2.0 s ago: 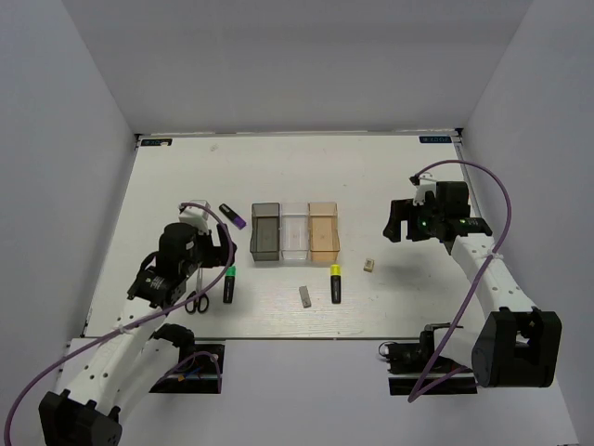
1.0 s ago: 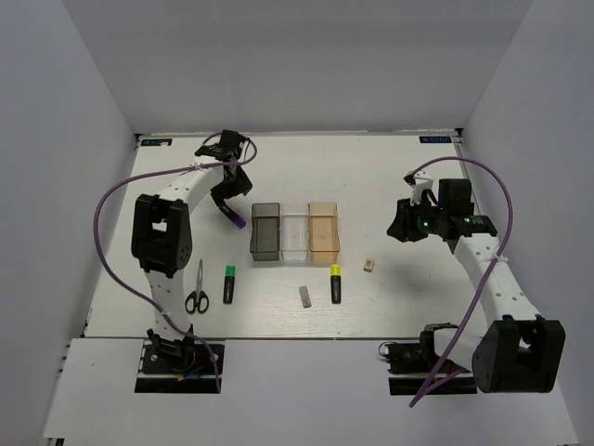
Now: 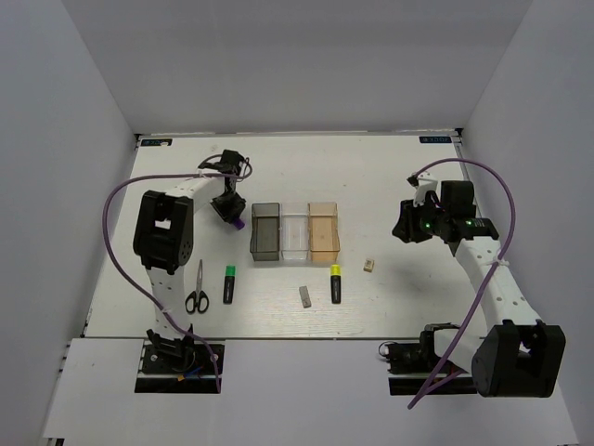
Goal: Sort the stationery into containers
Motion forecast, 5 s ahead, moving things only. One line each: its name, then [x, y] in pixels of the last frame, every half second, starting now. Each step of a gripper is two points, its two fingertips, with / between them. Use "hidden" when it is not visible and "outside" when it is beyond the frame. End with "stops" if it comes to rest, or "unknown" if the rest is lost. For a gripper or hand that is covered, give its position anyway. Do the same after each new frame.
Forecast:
purple highlighter: [232, 217] [240, 217] [253, 219] [262, 227] stops
green highlighter: [229, 284] [229, 284] [229, 284] [229, 284] [229, 284] [229, 284] [232, 279] [249, 240] [267, 228] [273, 232] [274, 232]
robot's left gripper: [230, 222]/[235, 217] [225, 215]/[233, 211] [254, 223]/[262, 223] [255, 228]/[273, 227] [230, 242]/[242, 242] [218, 289]/[233, 288] [227, 288]/[234, 288] [245, 239]/[253, 239] [258, 225]/[271, 225] [236, 234]/[245, 234] [183, 281]/[207, 275]
robot's right gripper: [394, 231]/[401, 229] [396, 231]/[396, 231] [387, 236]/[400, 231] [385, 237]/[401, 231] [382, 243]/[392, 239] [381, 247]/[384, 245] [381, 247]/[383, 246] [380, 247]/[382, 246] [371, 251]/[385, 243] [336, 282]/[341, 277] [330, 283]/[346, 273]

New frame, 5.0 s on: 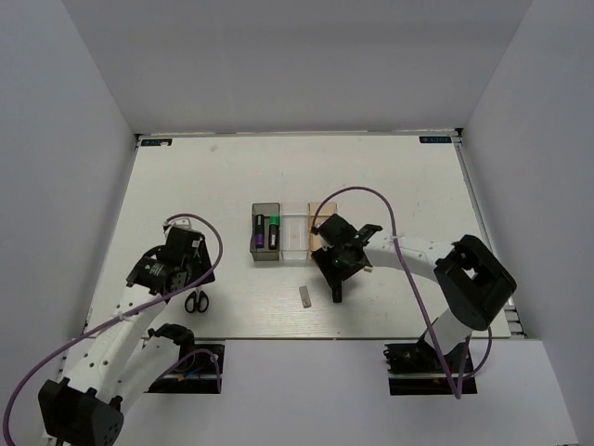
yellow highlighter: [336, 283] [336, 285] [330, 292] [313, 279] [271, 231] stops
black-handled scissors: [198, 289] [198, 289] [198, 289] [198, 289] [198, 289] [198, 289] [198, 289] [198, 289] [198, 289] [198, 288] [210, 275]
robot's left gripper: [183, 281]/[207, 275] [184, 281]/[207, 275] [184, 281]/[206, 275] [185, 281]/[207, 274] [187, 282]/[206, 277] [186, 284]/[207, 277] [191, 284]/[206, 280] [199, 291]/[202, 290] [202, 301]/[206, 300] [205, 304]/[208, 303] [218, 280]/[218, 280]
robot's right gripper: [330, 284]/[345, 273] [330, 284]/[339, 279] [323, 293]/[329, 288] [312, 281]/[317, 275] [257, 221]/[264, 217] [265, 211]/[272, 209] [262, 231]/[276, 227] [275, 227]/[282, 223] [299, 232]/[307, 228] [308, 229]/[317, 225] [318, 227]/[331, 219]

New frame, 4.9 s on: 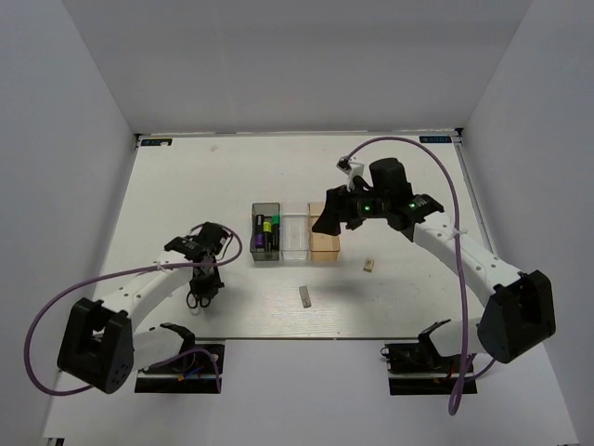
black-handled scissors: [200, 283] [262, 229] [292, 212] [297, 222] hidden [297, 234] stops
small tan eraser: [368, 266] [368, 266] [368, 266] [368, 266] [368, 266] [368, 266] [368, 266] [367, 257] [333, 237] [327, 244] [327, 247]
robot's left gripper: [211, 295]/[211, 295] [270, 239]/[270, 239] [301, 224]/[301, 224] [304, 227]/[308, 227] [307, 228]/[307, 228] [278, 286]/[302, 293] [287, 290]/[310, 295] [288, 291]/[312, 295] [288, 290]/[311, 294] [296, 286]/[316, 288] [303, 289]/[308, 289]
robot's right gripper: [313, 228]/[330, 219] [343, 229]/[357, 221] [366, 230]/[374, 227] [366, 234]/[382, 228] [373, 238]/[376, 237] [368, 257]/[378, 255] [364, 267]/[374, 266] [365, 260]/[367, 260] [327, 227]/[329, 227] [324, 225]/[328, 224] [345, 208]/[350, 207]

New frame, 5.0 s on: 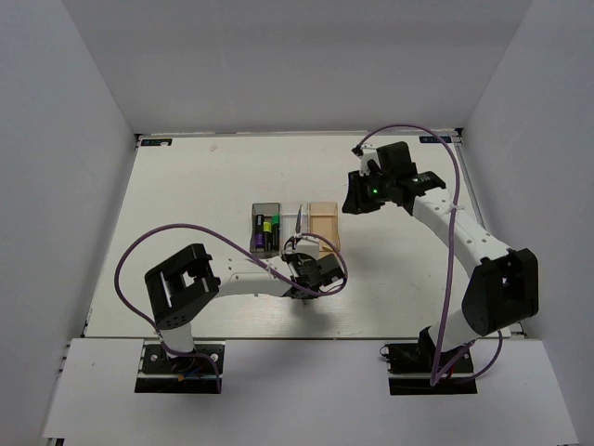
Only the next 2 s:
grey eraser: [304, 294] hidden [329, 237] hidden hidden
robot's left gripper: [302, 289]/[309, 289] [327, 272]/[332, 273] [329, 230]/[333, 230] [309, 222]/[333, 225] unknown
robot's right gripper: [343, 209]/[349, 208] [372, 210]/[372, 210] [388, 229]/[393, 228] [378, 234]/[405, 228] unknown

